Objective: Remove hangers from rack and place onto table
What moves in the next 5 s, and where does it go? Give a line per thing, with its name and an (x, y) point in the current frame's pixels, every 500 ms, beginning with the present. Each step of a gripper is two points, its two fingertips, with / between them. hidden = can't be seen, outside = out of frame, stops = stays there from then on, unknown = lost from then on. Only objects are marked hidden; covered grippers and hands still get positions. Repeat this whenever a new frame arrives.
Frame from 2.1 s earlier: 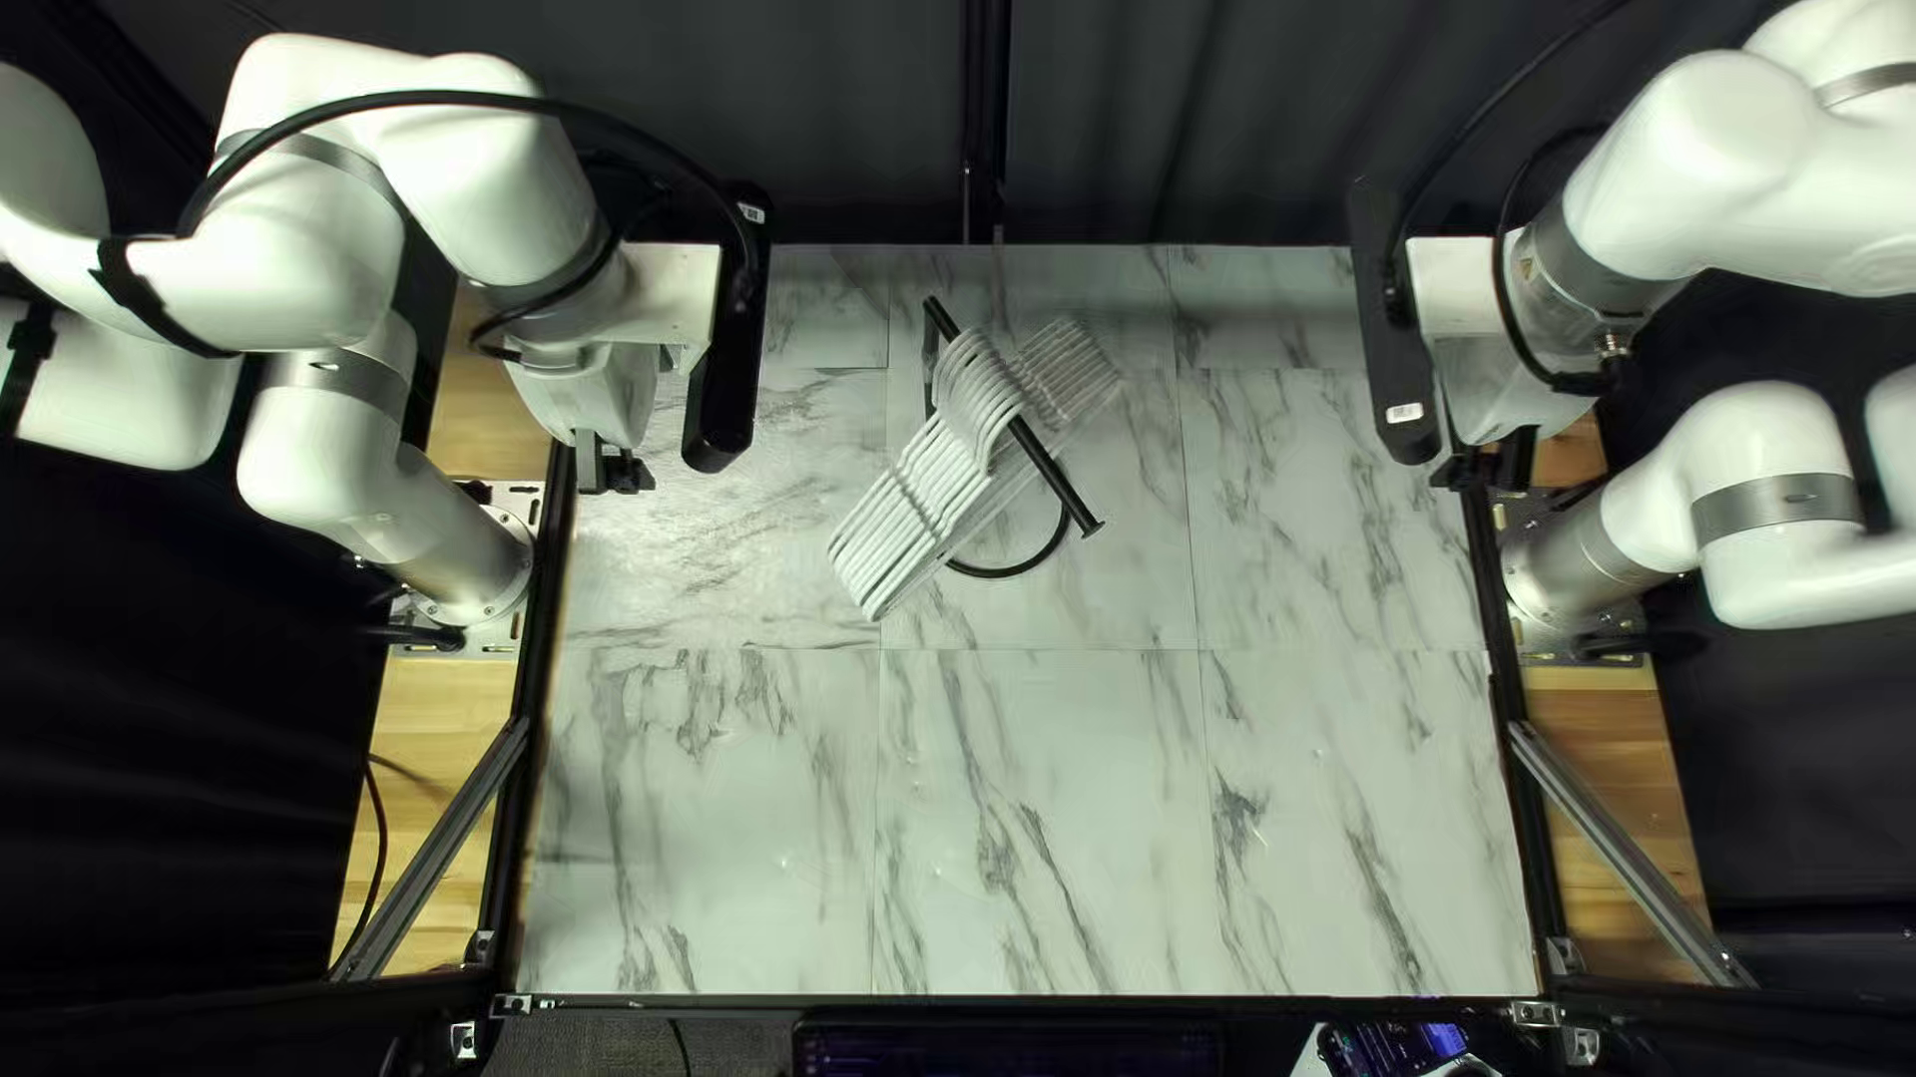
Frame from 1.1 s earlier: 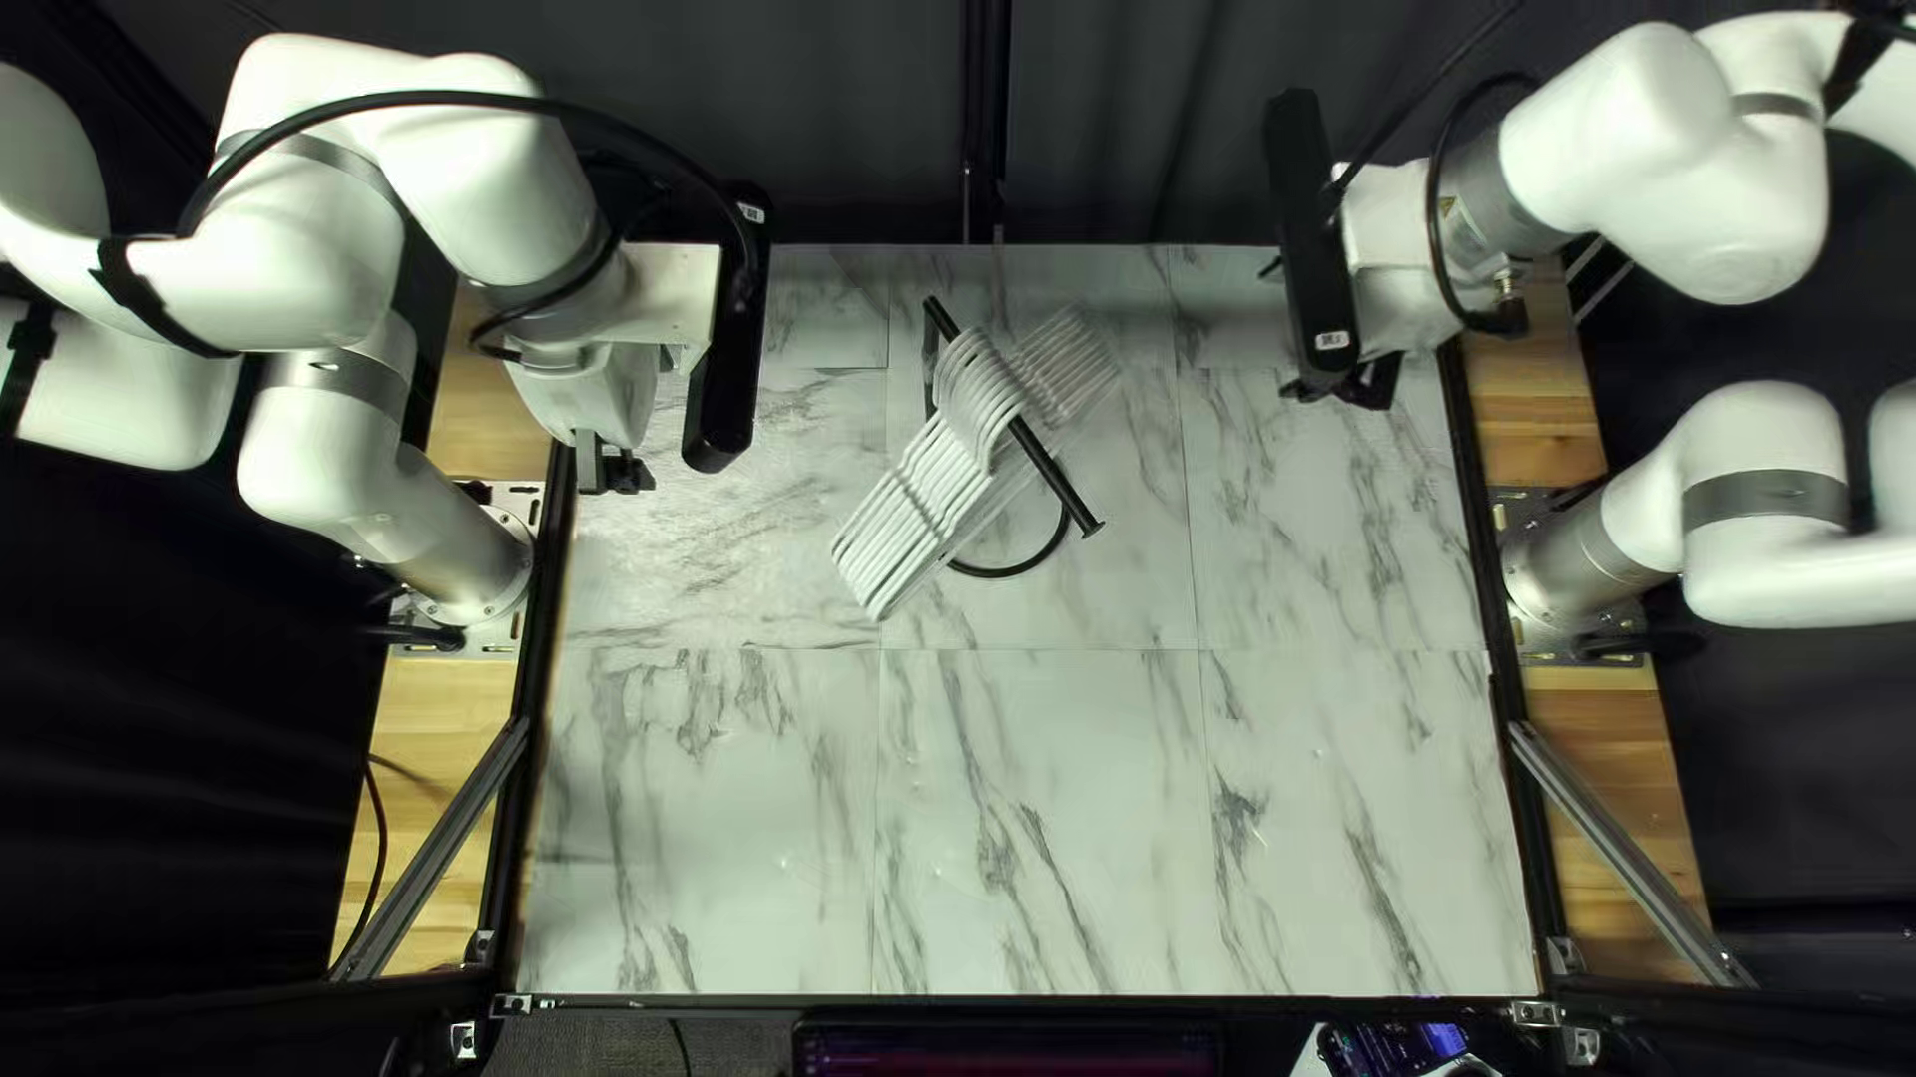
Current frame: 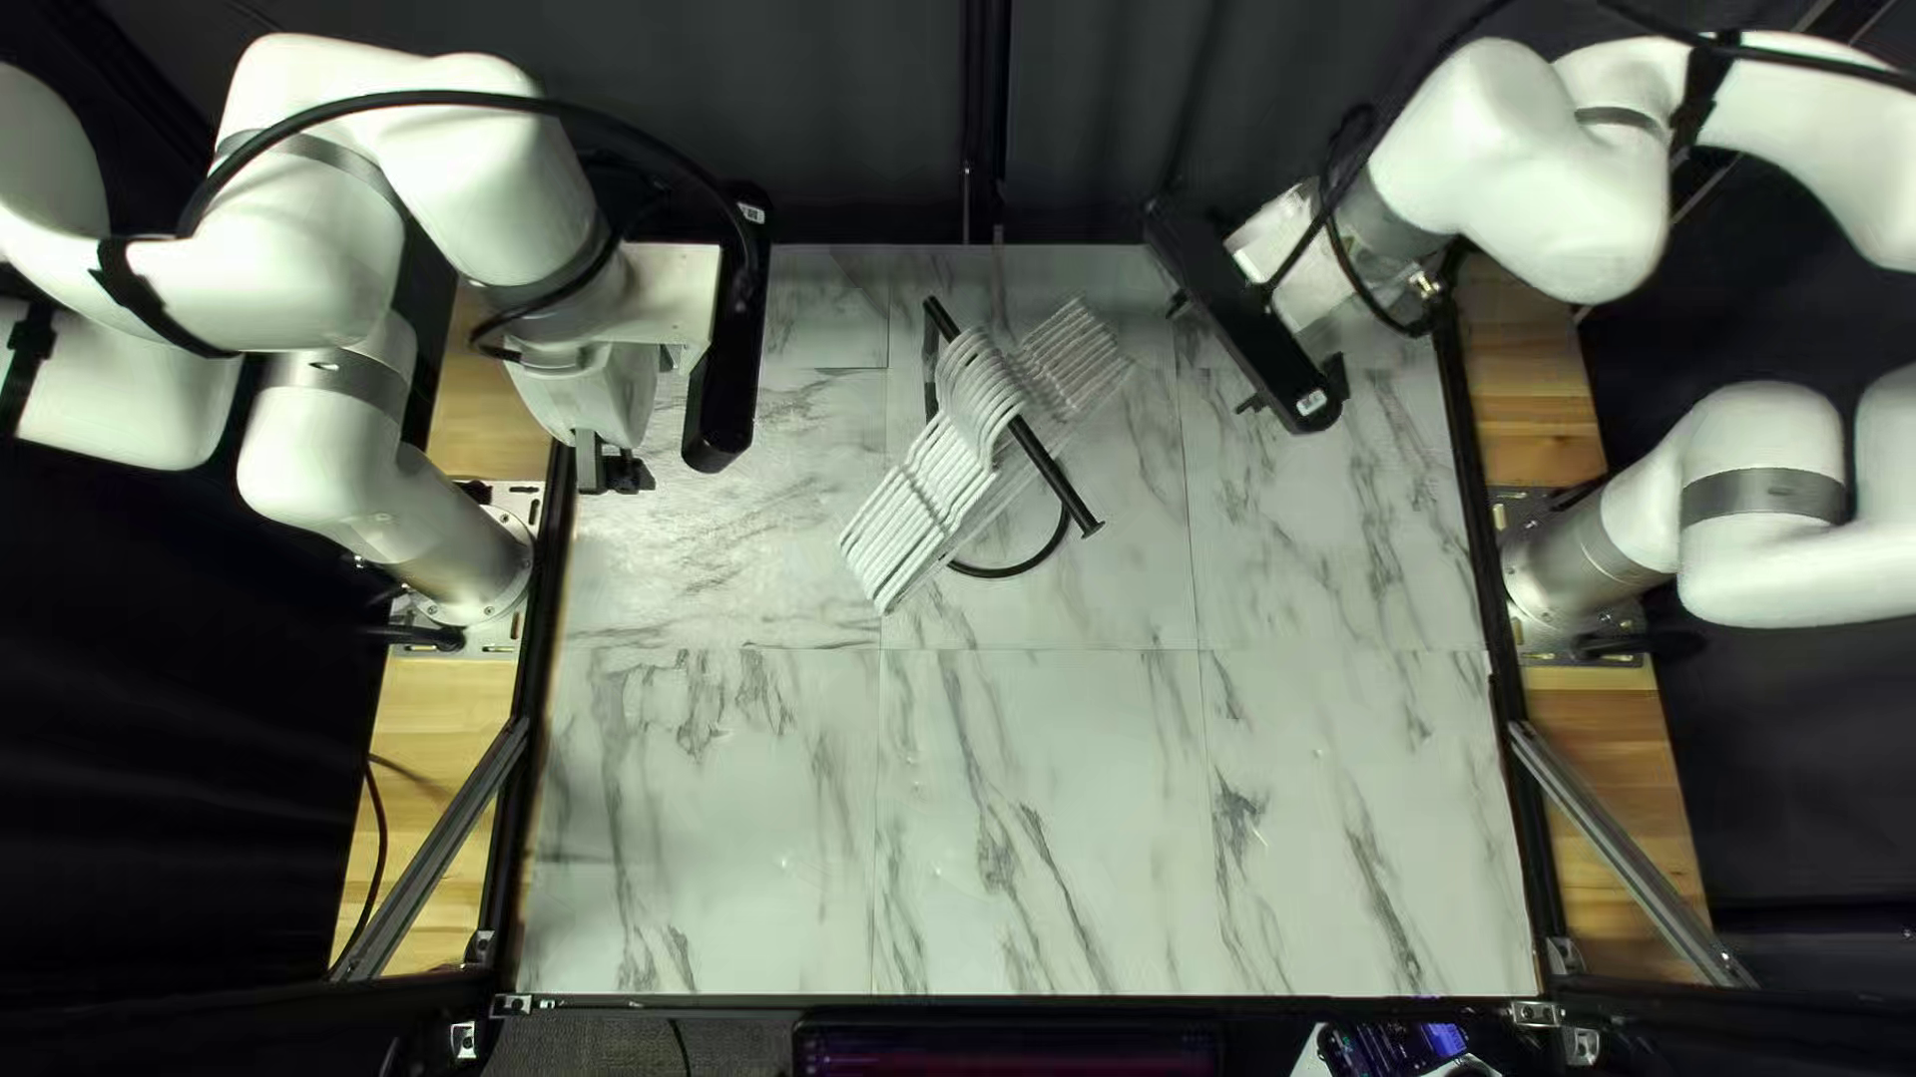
robot's right gripper: (1253, 403)/(1186, 311) (1183, 423)/(1116, 336) (1197, 434)/(1134, 343) (1189, 451)/(1124, 360) (1217, 472)/(1153, 380) (1220, 469)/(1158, 378) (1233, 483)/(1167, 392) (1225, 490)/(1166, 399) (1222, 508)/(1167, 415) stops

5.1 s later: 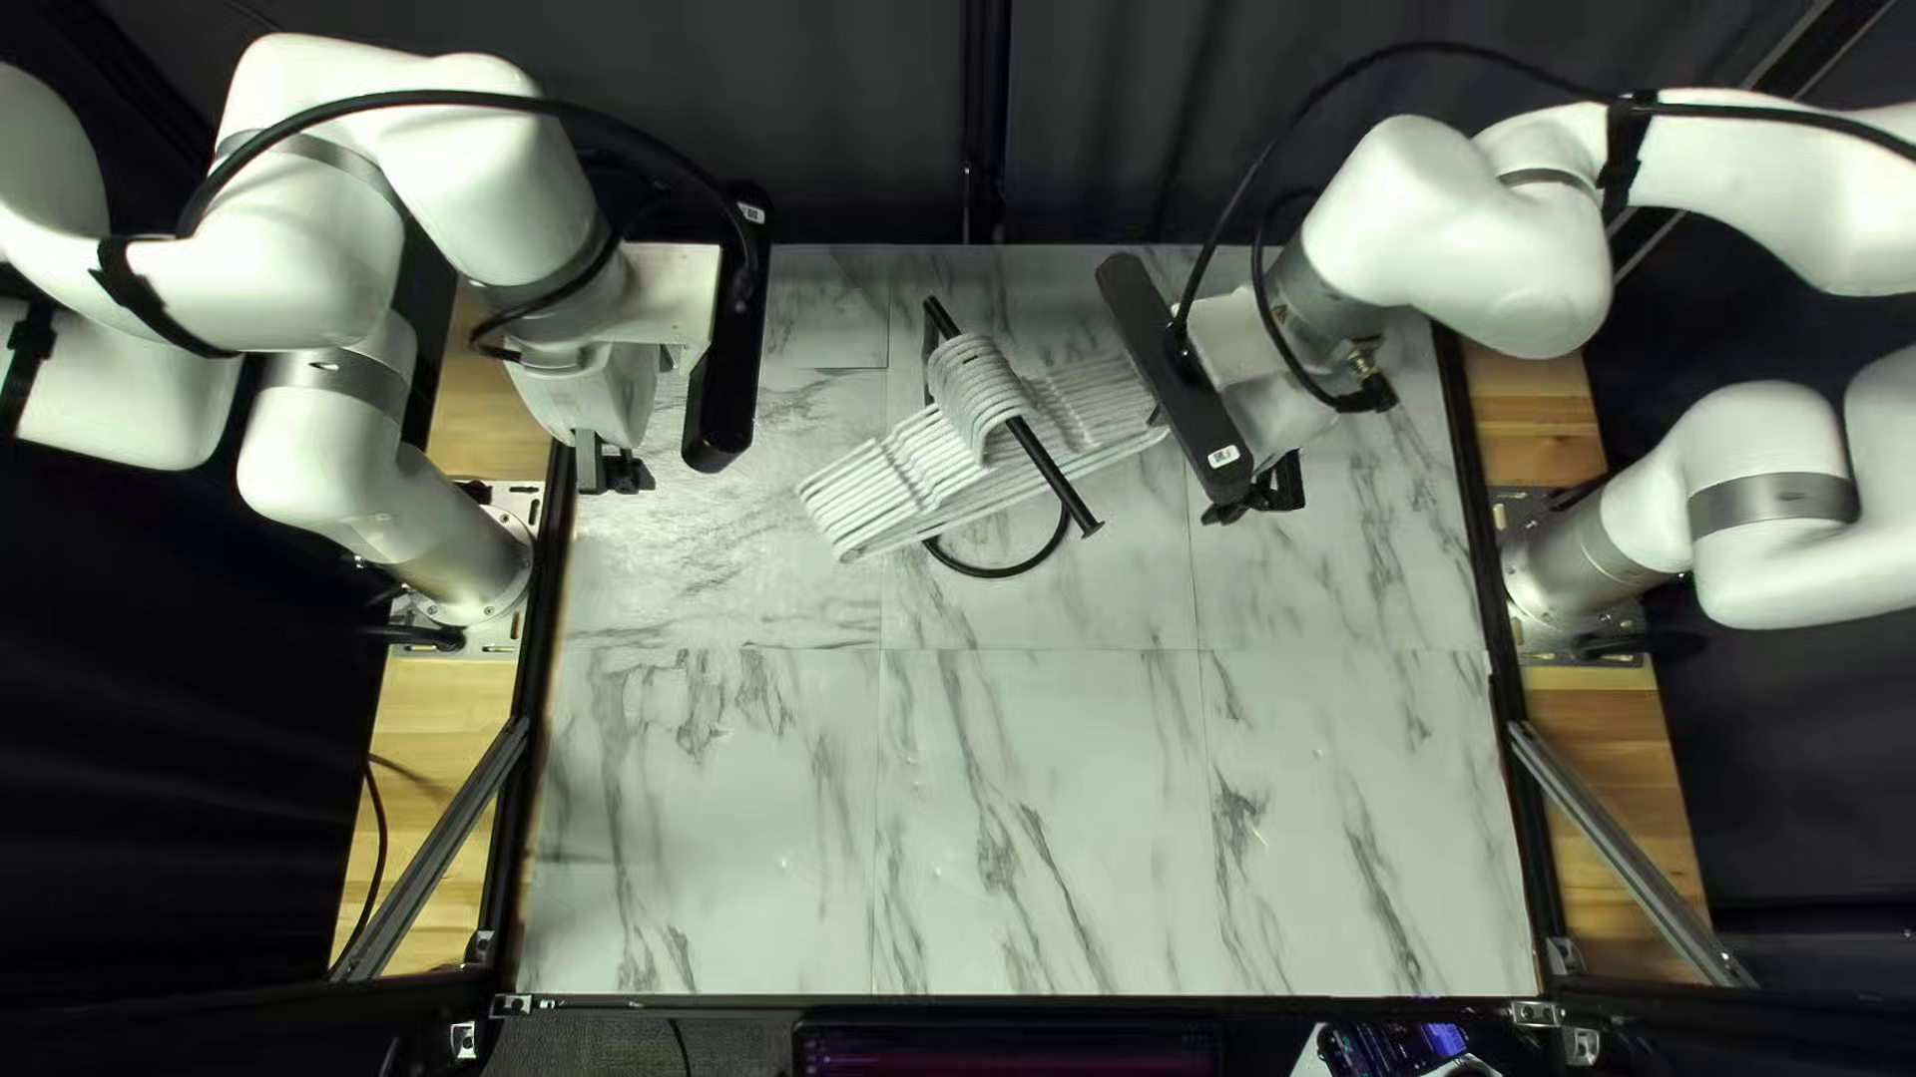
white plastic hanger: (1006, 479) (1004, 479) (1003, 479) (1005, 481) (1004, 485) (1001, 492) (998, 498) (1008, 529) (1030, 570) (1074, 613) (1068, 644)
robot's right gripper: (1219, 516)/(1167, 421) (1225, 488)/(1174, 394) (1219, 483)/(1167, 392) (1208, 505)/(1154, 412) (1205, 506)/(1151, 415) (1170, 472)/(1168, 469) (1158, 460)/(1158, 460) (1158, 457)/(1158, 457) (1202, 517)/(1202, 517) (1244, 550)/(1244, 550) (1265, 609)/(1265, 609)

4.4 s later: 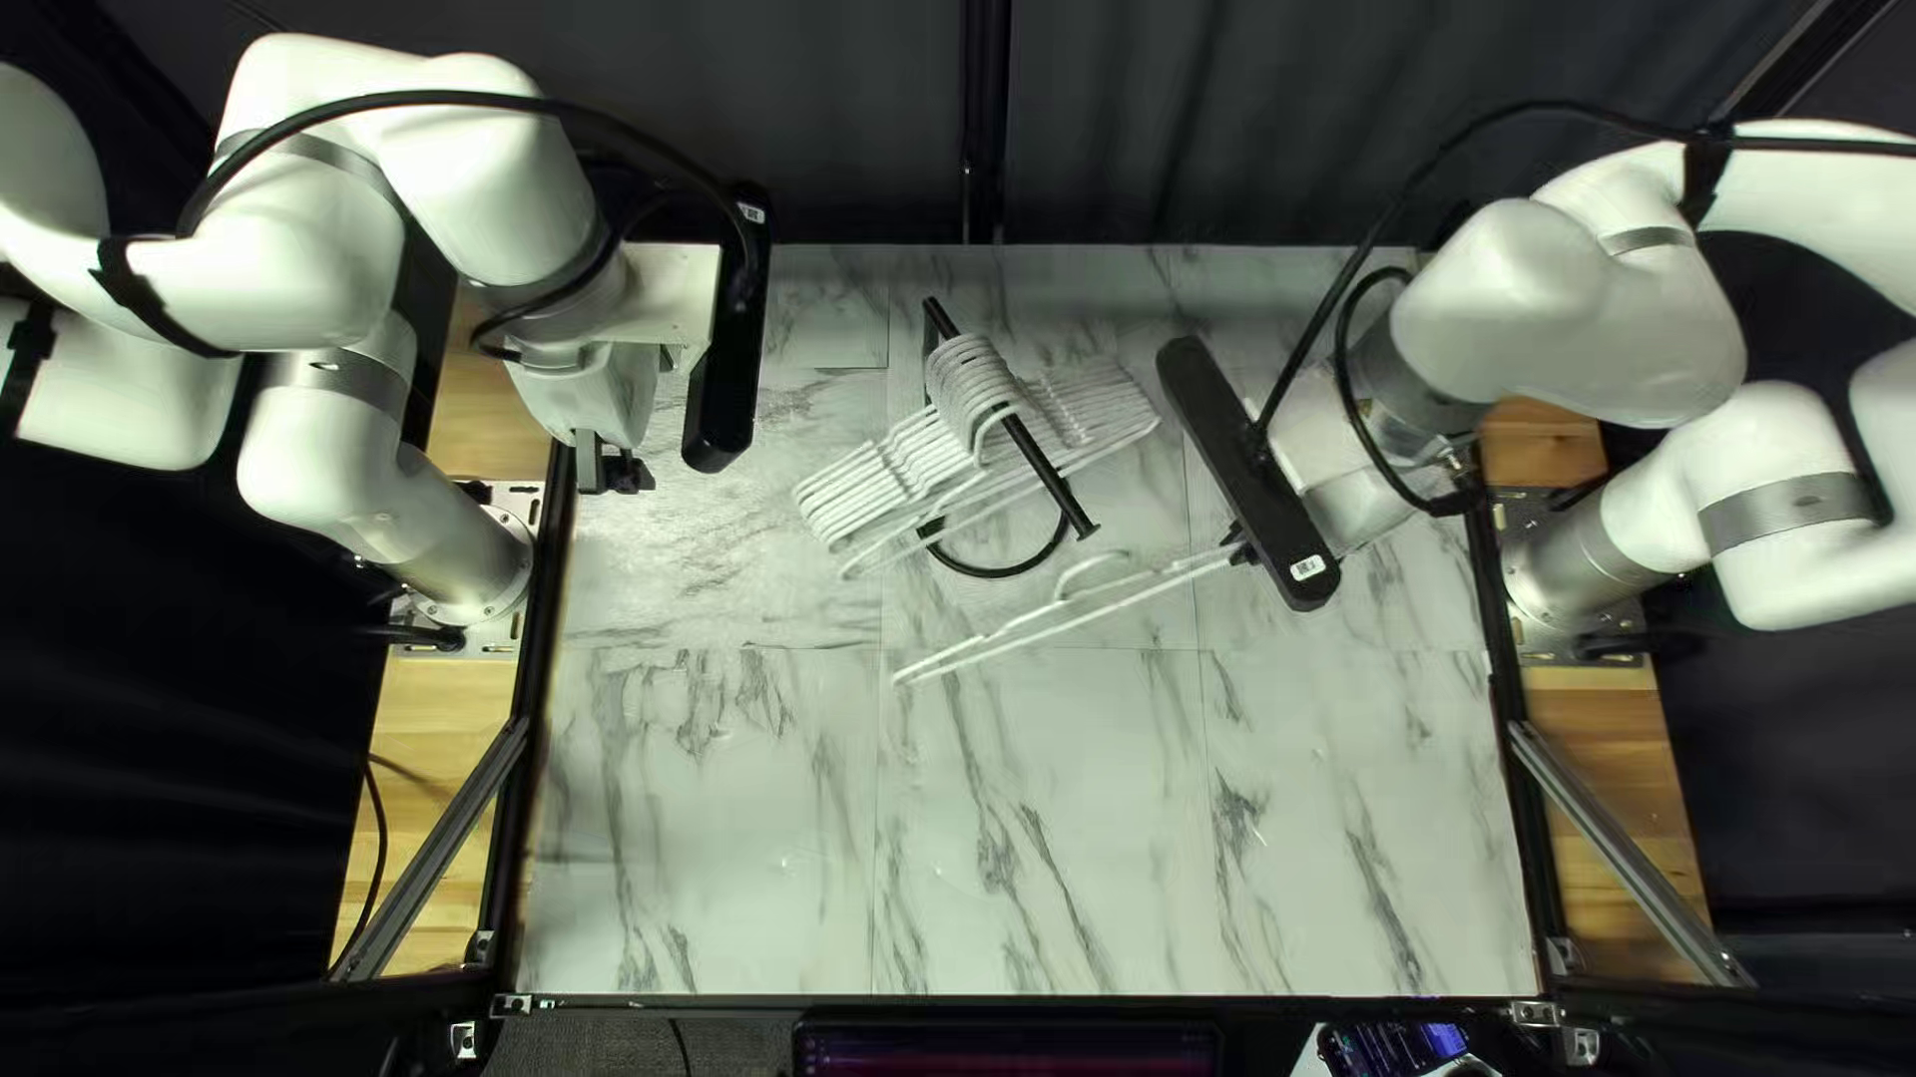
white plastic hanger: (1075, 607) (1069, 638) (1063, 668) (1057, 699) (1067, 705) (1074, 715) (1078, 702) (1083, 680) (1084, 663) (1070, 675) (1055, 687)
robot's right gripper: (1243, 551)/(1243, 551) (1251, 565)/(1251, 565) (1247, 732)/(1247, 732) (1241, 733)/(1241, 733) (1241, 721)/(1241, 721) (1230, 726)/(1230, 726) (1235, 699)/(1235, 699) (1235, 696)/(1235, 696) (1231, 652)/(1231, 652) stops

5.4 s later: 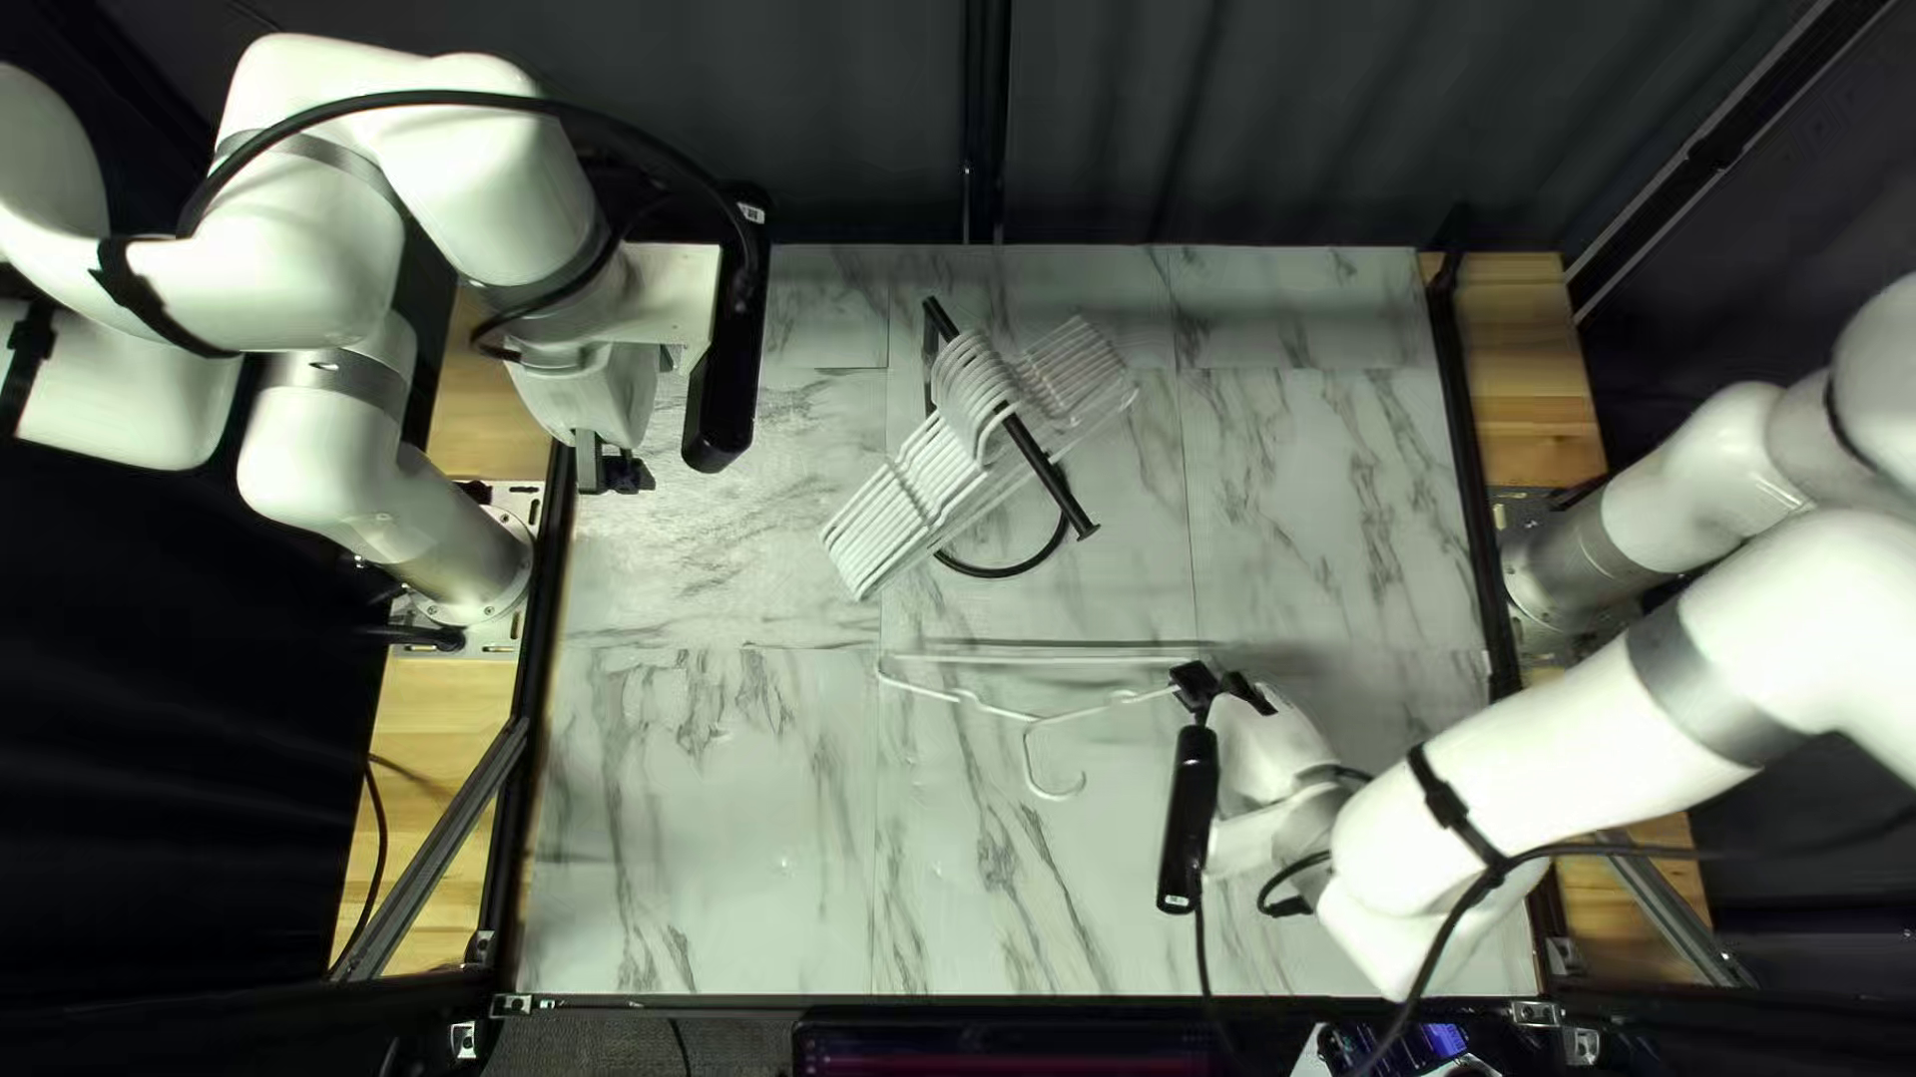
white plastic hanger: (1042, 697) (1045, 664) (1050, 652) (1052, 655) (1054, 665) stops
robot's right gripper: (1188, 677)/(1188, 677) (1187, 663)/(1187, 663) (1191, 656)/(1191, 654) (1190, 697)/(1204, 626) (1208, 695)/(1222, 615) (1238, 711)/(1237, 612) (1372, 594)/(1364, 473) (1398, 566)/(1380, 445) (1552, 395)/(1509, 266) (1541, 409)/(1502, 278) (1494, 410)/(1497, 271)

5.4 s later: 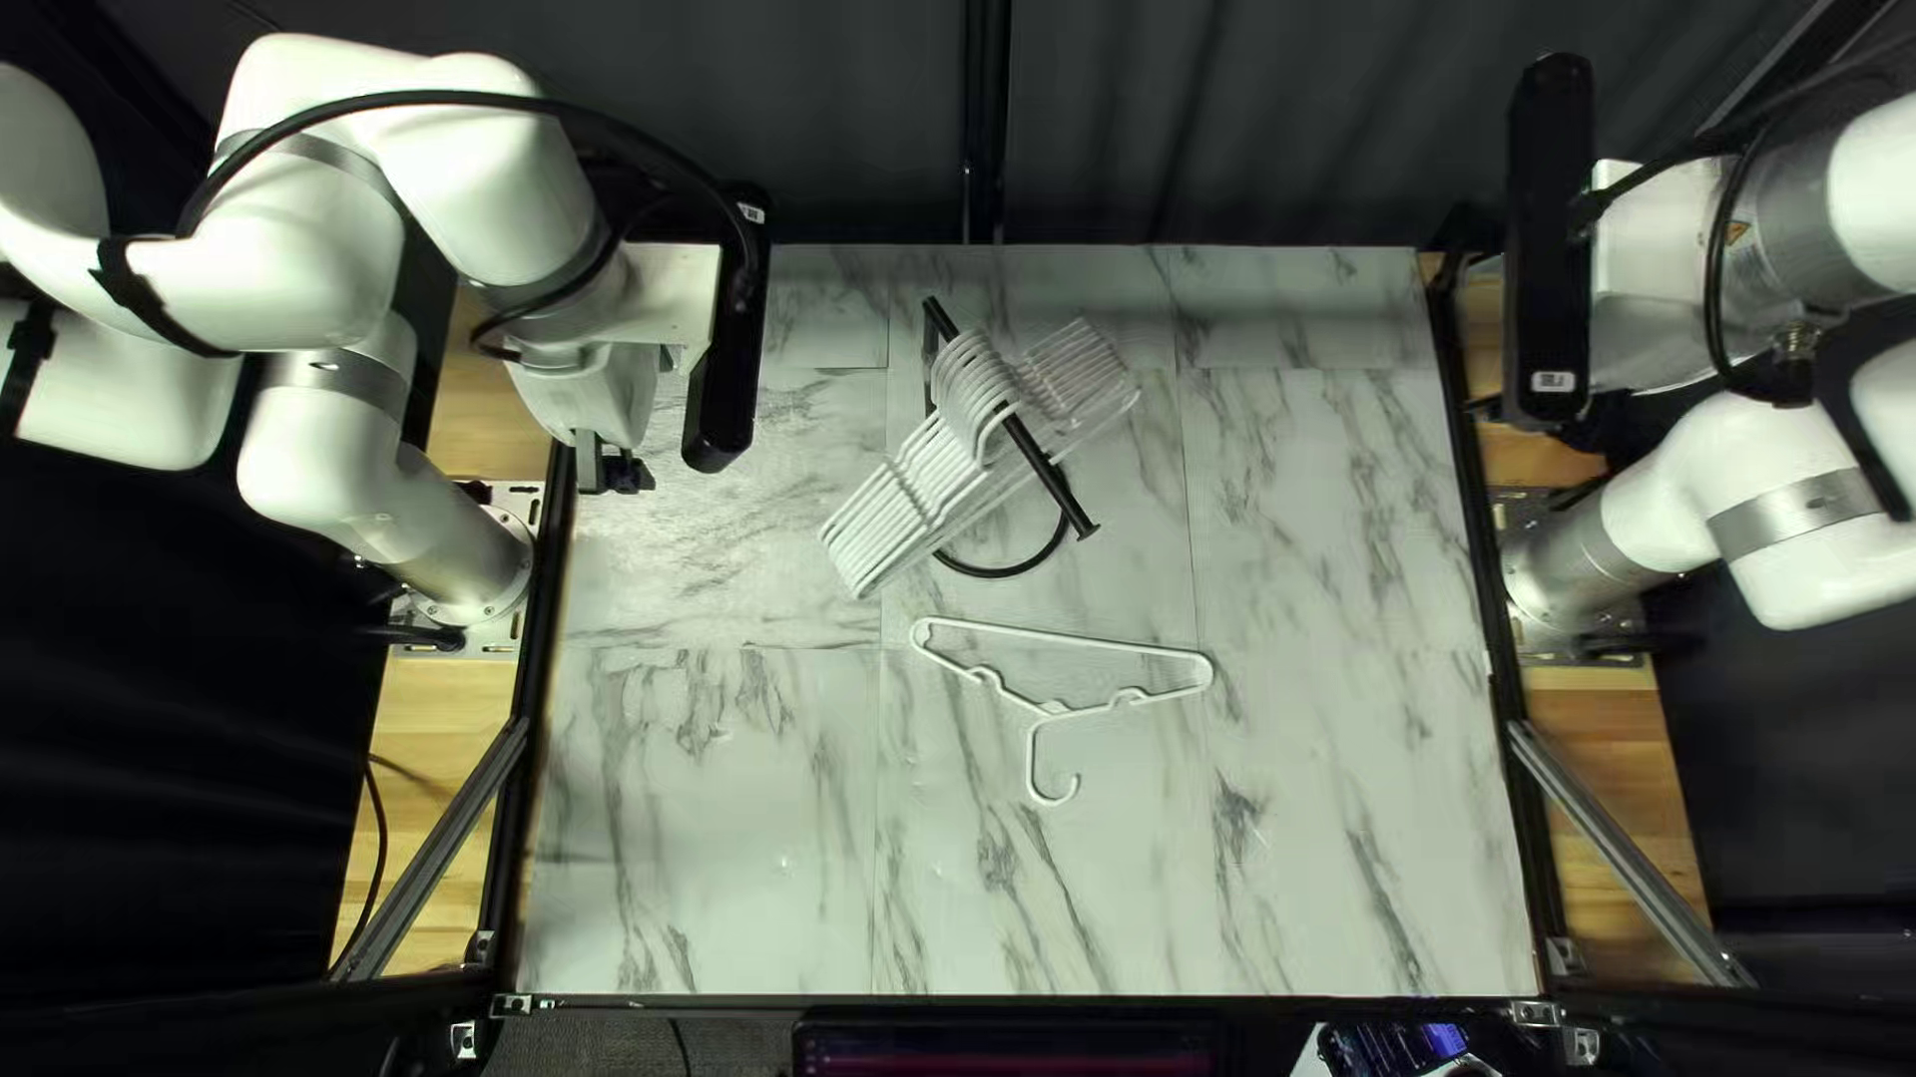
robot's left gripper: (648, 363)/(633, 477) (648, 363)/(633, 477) (648, 363)/(633, 477) (648, 369)/(634, 482) (679, 479)/(686, 598) (741, 589)/(785, 706) (749, 573)/(807, 685) (797, 574)/(877, 673) (819, 565)/(883, 667) (858, 588)/(925, 685) (854, 582)/(922, 679)

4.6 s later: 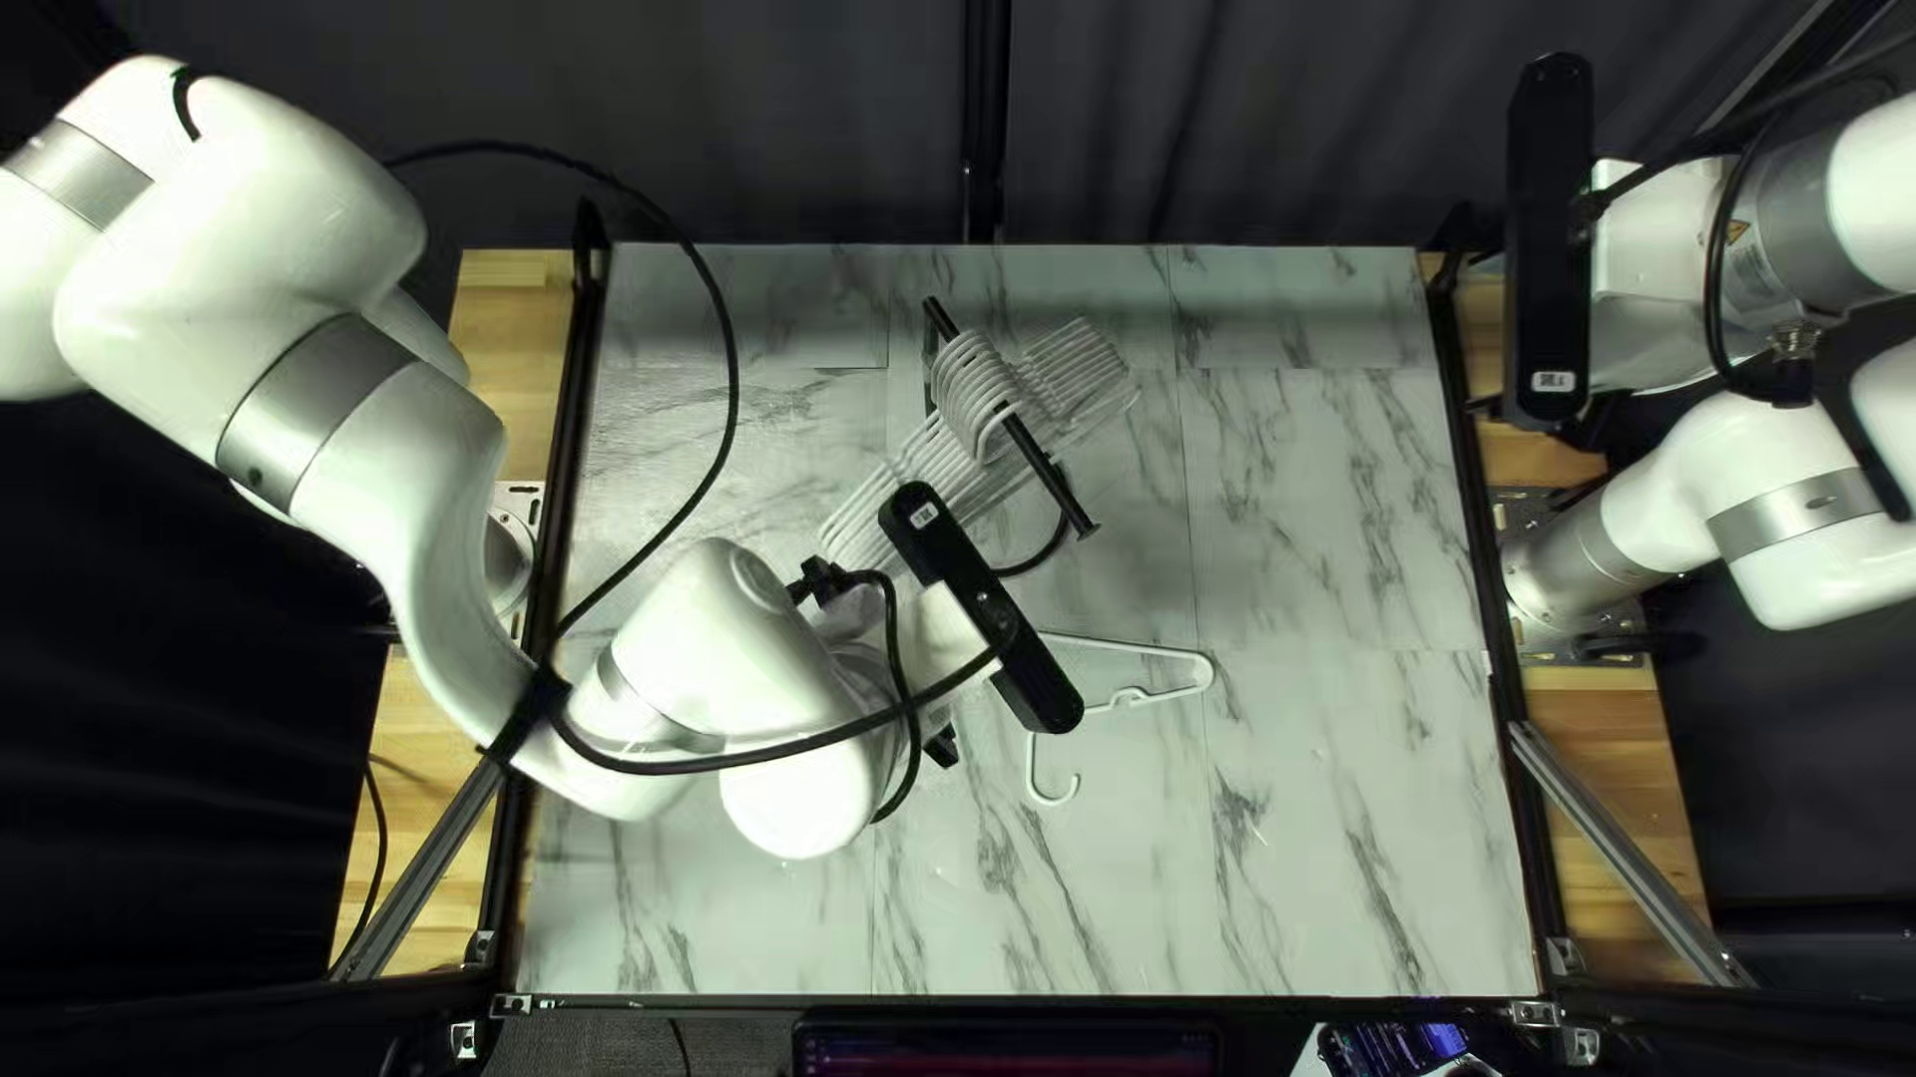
robot's left gripper: (860, 592)/(930, 687) (859, 584)/(925, 684) (872, 594)/(932, 698) (874, 576)/(929, 679) (872, 568)/(927, 671) (873, 569)/(926, 672) (870, 558)/(922, 662) (874, 559)/(926, 662) (876, 559)/(929, 662) (884, 570)/(925, 650) (897, 584)/(913, 616)

